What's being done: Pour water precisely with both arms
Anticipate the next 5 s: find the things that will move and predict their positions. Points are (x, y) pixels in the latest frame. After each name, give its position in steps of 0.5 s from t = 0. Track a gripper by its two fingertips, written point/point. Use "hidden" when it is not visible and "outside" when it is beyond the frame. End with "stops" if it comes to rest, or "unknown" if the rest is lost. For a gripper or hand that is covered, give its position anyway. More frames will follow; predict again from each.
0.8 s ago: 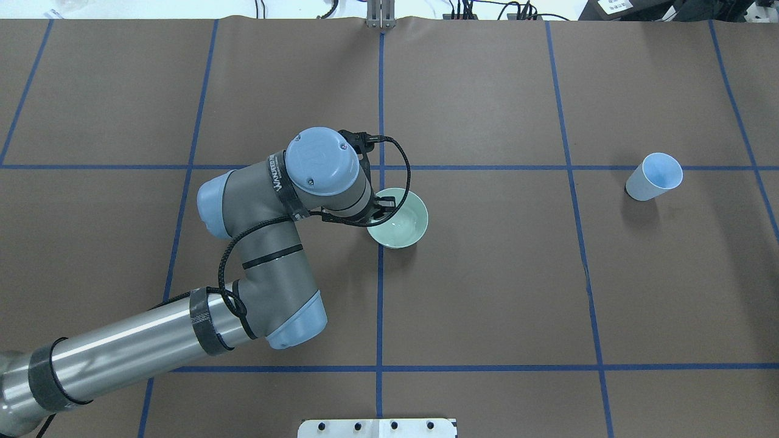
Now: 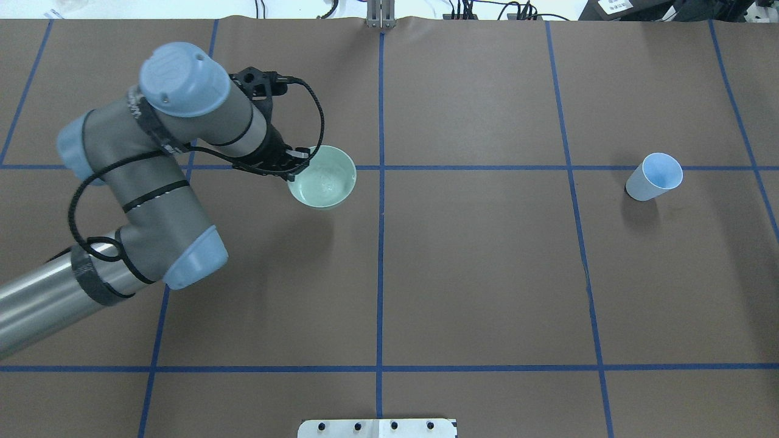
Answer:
pale green bowl: (321, 178) (205, 171) (127, 178) (112, 192) (107, 198) stops
robot's left gripper: (293, 176)/(294, 176) (179, 163)/(179, 163) (99, 170)/(100, 170) (86, 183)/(87, 183) (78, 185)/(86, 188) (12, 145)/(45, 152) outside outside outside outside outside

